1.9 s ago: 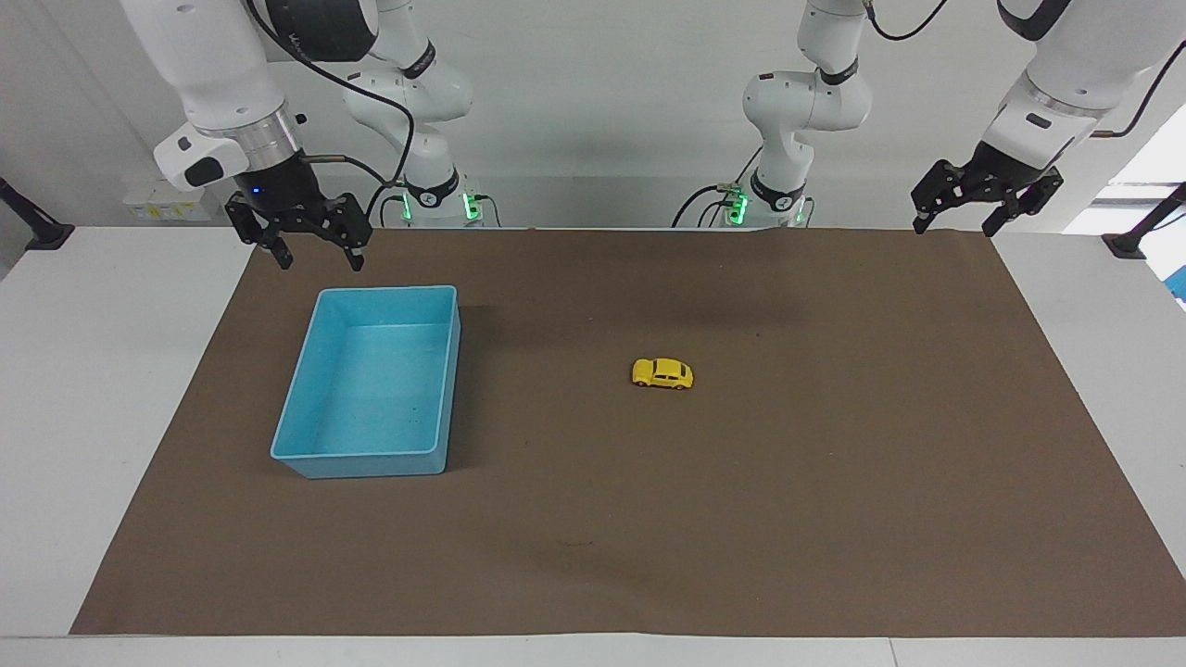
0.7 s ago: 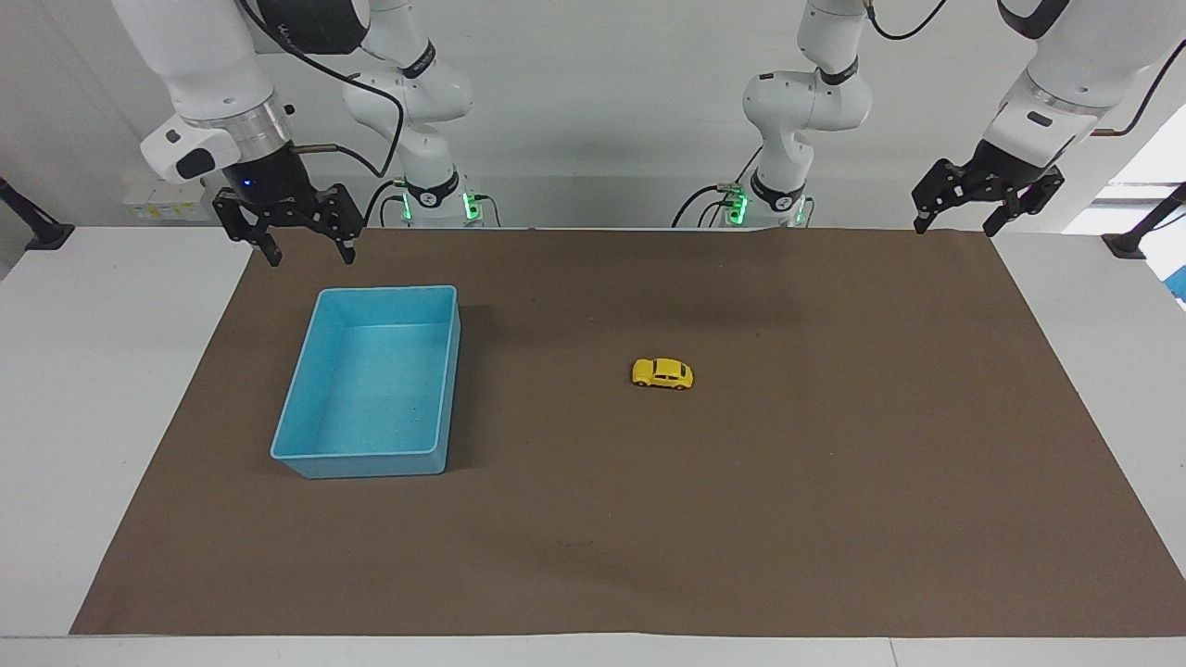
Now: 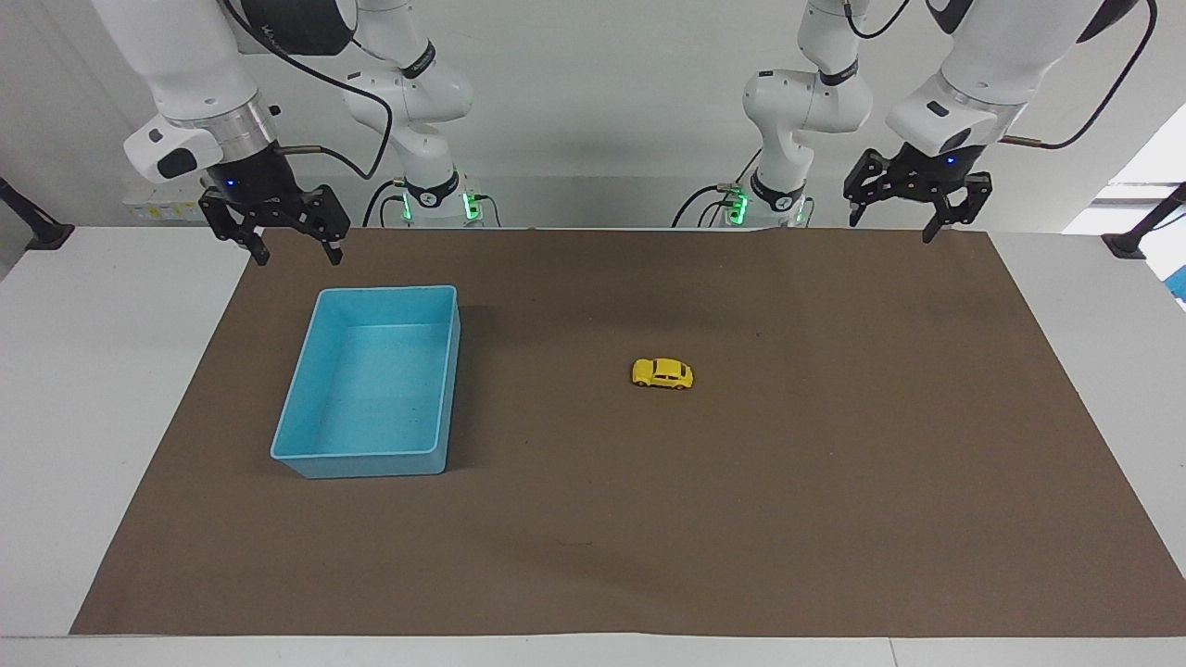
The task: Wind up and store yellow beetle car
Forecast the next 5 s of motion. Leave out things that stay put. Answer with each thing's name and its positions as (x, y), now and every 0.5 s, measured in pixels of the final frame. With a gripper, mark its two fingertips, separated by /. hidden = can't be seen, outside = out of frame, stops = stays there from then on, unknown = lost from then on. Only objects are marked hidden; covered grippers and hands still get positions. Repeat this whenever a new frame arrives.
yellow beetle toy car: (662, 374) (662, 374) (662, 374) (662, 374) (662, 374) (662, 374) (662, 374) (663, 372) (674, 372) (699, 375) (730, 380)
robot's left gripper: (858, 223)/(926, 236) (823, 234)/(881, 267) (808, 266)/(847, 313) (784, 313)/(805, 365) (721, 345)/(731, 392) (674, 349)/(678, 390) (661, 346)/(667, 386) (660, 360)/(664, 378) (669, 361)/(673, 379) (697, 365)/(701, 383) (730, 370)/(733, 389)

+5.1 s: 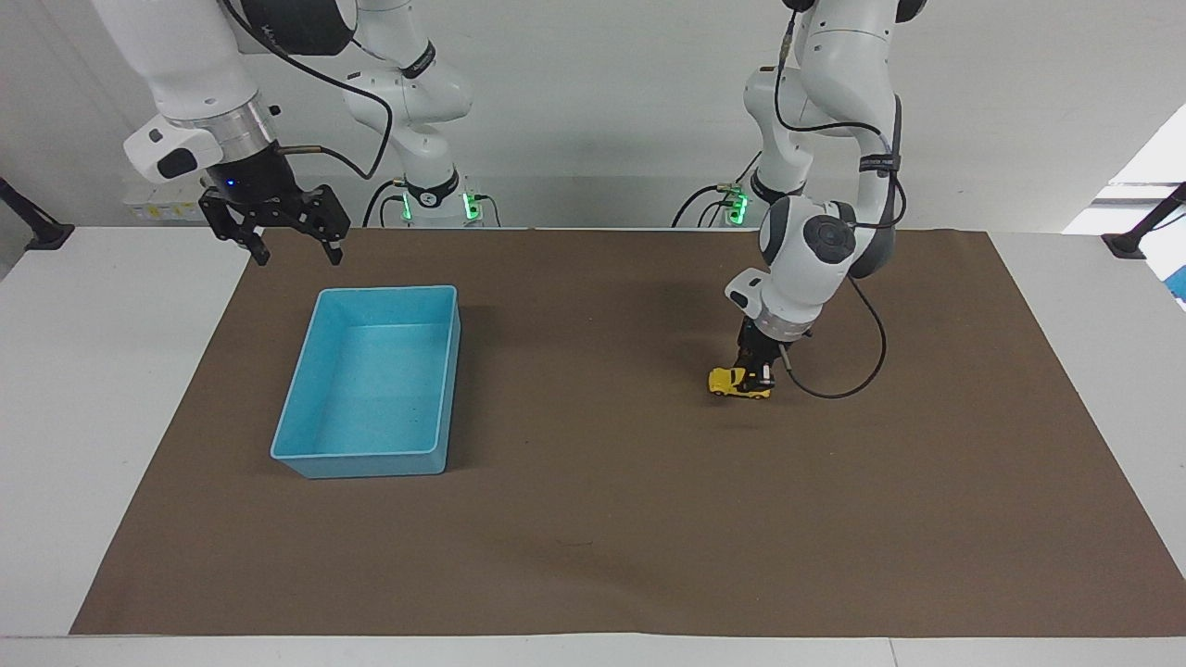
yellow beetle toy car: (739, 382) (754, 385) (744, 384) (650, 373) (522, 358) (492, 351) stops
robot's left gripper: (739, 372)/(743, 391) (753, 375)/(758, 394) (755, 372)/(761, 397) (763, 354)/(776, 396) (768, 350)/(797, 391) (830, 343)/(880, 379) (885, 326)/(949, 349) (896, 288)/(959, 295) (913, 248)/(977, 252) stops
robot's right gripper: (267, 260)/(334, 260) (267, 260)/(334, 260) (267, 260)/(334, 260) (267, 260)/(334, 260) (267, 260)/(334, 260) (267, 259)/(334, 260) (274, 253)/(341, 253) (316, 251)/(383, 231) (360, 260)/(399, 215) (396, 282)/(416, 235) (447, 333)/(458, 288)

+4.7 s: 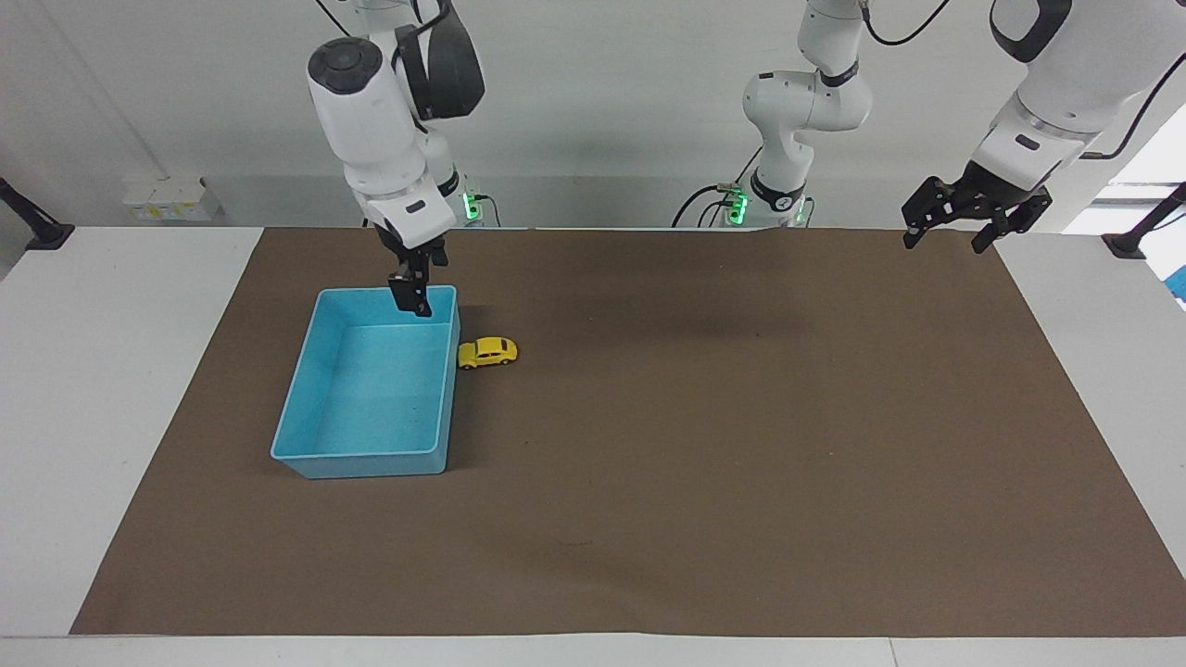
yellow beetle toy car: (487, 352) (487, 352) (487, 352) (487, 356) (488, 360) (495, 357) (480, 328) (394, 334) (383, 352) (392, 363) (393, 373)
robot's right gripper: (422, 311)/(438, 264) (456, 344)/(465, 300) (470, 358)/(476, 316) (488, 372)/(491, 332) (495, 370)/(496, 348) (502, 367)/(502, 349) (497, 334)/(499, 314) (396, 340)/(399, 319) (391, 359)/(394, 340) (400, 369)/(402, 350) (398, 378)/(400, 358)

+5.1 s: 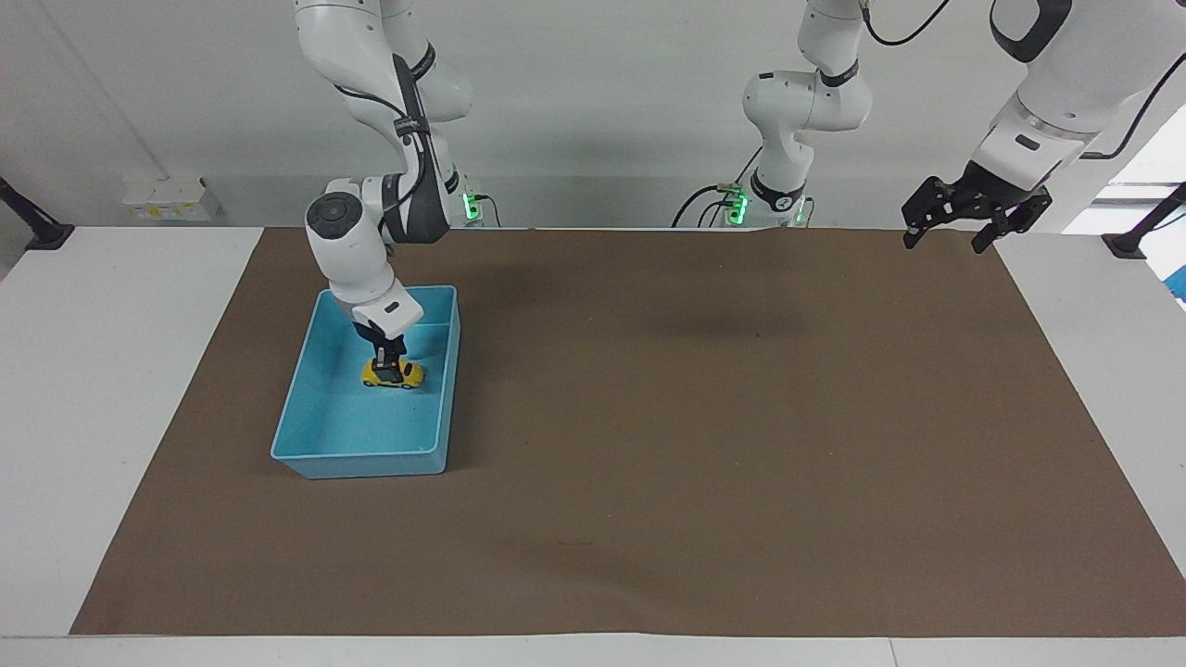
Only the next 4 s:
robot's right gripper: (397, 379)/(400, 356) (393, 382)/(397, 339) (365, 340)/(388, 295) (335, 272)/(389, 238) (331, 254)/(397, 244) (274, 270)/(339, 272) (274, 265)/(341, 267) (262, 251)/(331, 255) (257, 244)/(327, 249)

